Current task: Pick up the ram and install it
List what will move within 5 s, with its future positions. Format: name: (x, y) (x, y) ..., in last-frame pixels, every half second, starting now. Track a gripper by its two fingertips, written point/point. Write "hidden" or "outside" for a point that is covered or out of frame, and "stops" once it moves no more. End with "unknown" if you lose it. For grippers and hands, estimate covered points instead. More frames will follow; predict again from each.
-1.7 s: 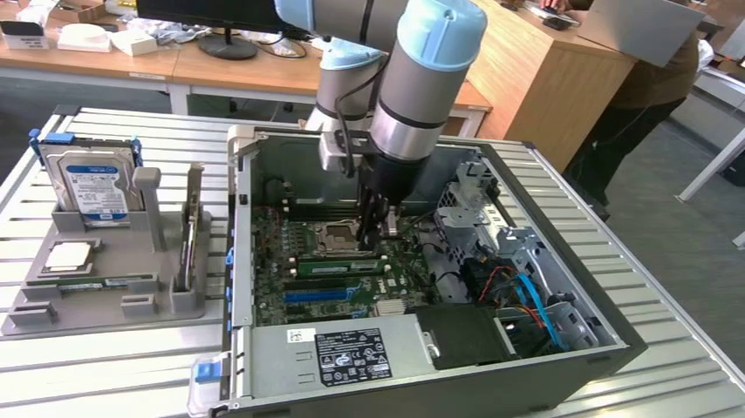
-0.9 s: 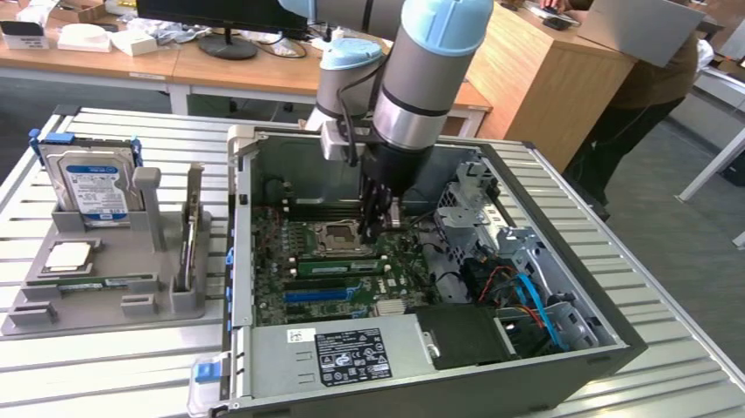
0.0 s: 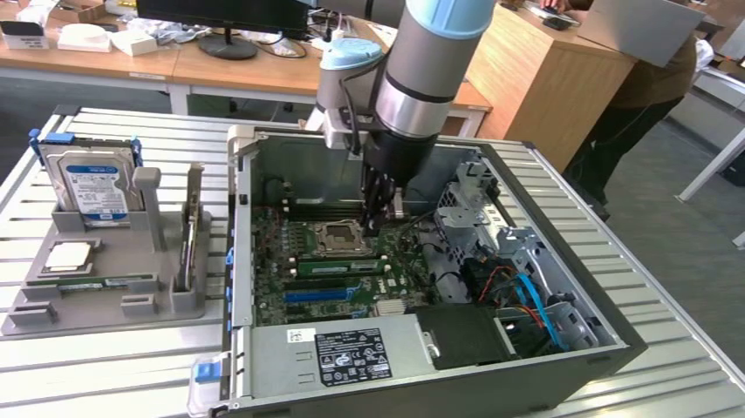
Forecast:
black robot gripper: (364, 233)/(363, 229) (365, 229)/(364, 224) (366, 224)/(365, 219) (368, 216)/(367, 211) (369, 211)/(368, 206) stops

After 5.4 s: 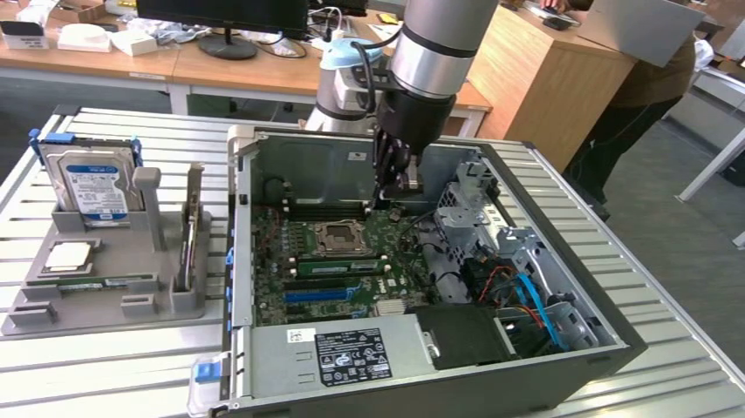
black robot gripper: (372, 209)/(371, 204) (378, 209)/(376, 204) (382, 209)/(381, 204) (386, 209)/(385, 204) (390, 209)/(389, 204) (393, 209)/(392, 204) stops

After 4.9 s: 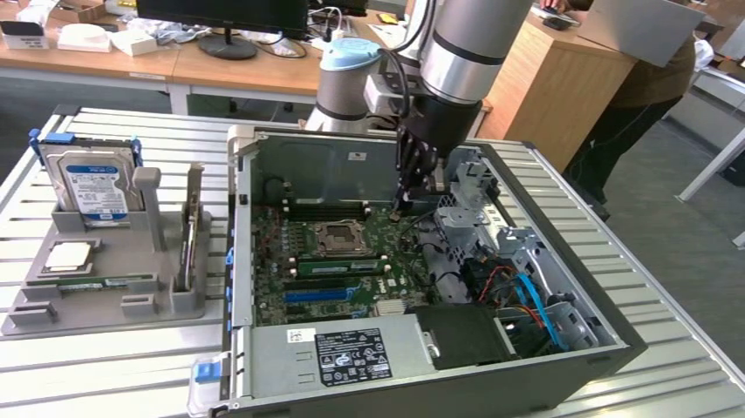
black robot gripper: (397, 210)/(396, 206) (397, 211)/(396, 206) (397, 212)/(396, 207) (397, 213)/(396, 209) (396, 215)/(395, 211) (395, 217)/(394, 213) (394, 219)/(393, 215) (394, 221)/(392, 217) (393, 224)/(392, 219) stops

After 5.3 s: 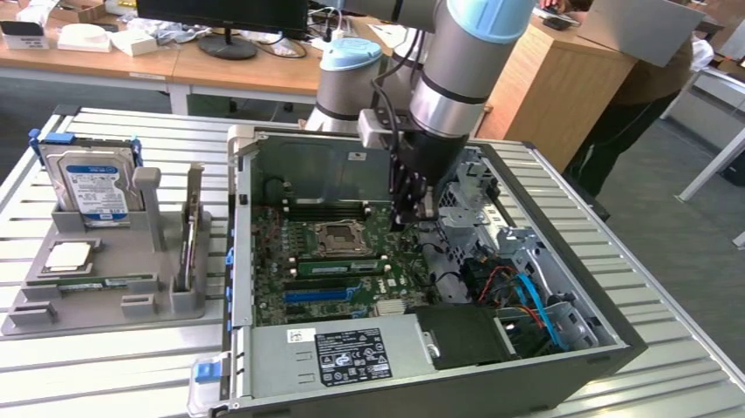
black robot gripper: (391, 230)/(390, 225) (390, 233)/(389, 228) (390, 235)/(388, 231) (389, 237)/(388, 233) (388, 240)/(387, 235) (387, 242)/(386, 237) (387, 244)/(385, 239) stops

